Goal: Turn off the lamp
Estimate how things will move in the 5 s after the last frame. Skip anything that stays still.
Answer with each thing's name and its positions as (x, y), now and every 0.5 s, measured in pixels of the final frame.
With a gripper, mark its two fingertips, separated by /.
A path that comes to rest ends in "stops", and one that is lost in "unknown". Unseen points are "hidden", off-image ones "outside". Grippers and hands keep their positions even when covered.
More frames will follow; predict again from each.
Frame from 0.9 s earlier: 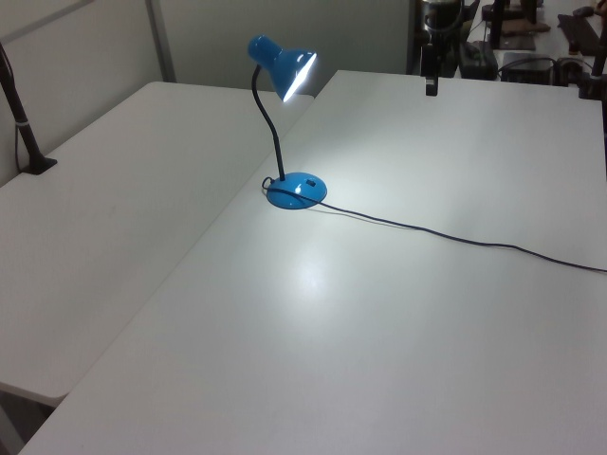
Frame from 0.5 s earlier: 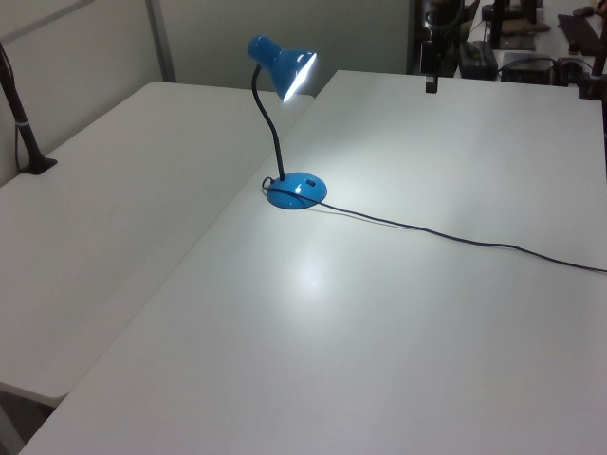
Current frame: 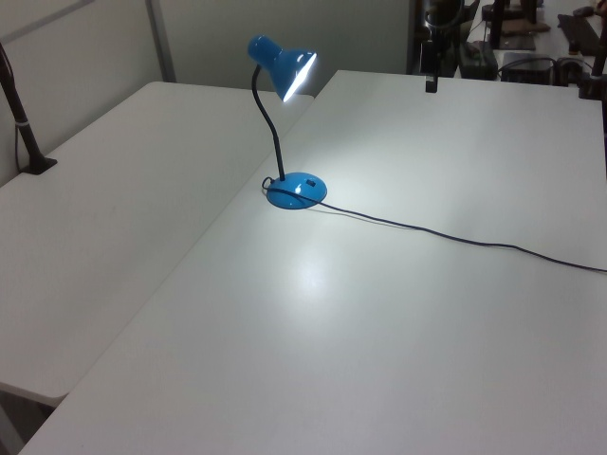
gripper: (447, 75)/(432, 92) (447, 74)/(432, 91) (446, 74)/(432, 91) (444, 73)/(433, 90) (420, 93)/(416, 103) (365, 136)/(365, 136) (323, 158)/(323, 158) (304, 173)/(304, 173) (305, 181)/(305, 181) (307, 182)/(307, 182) (320, 188)/(320, 189)

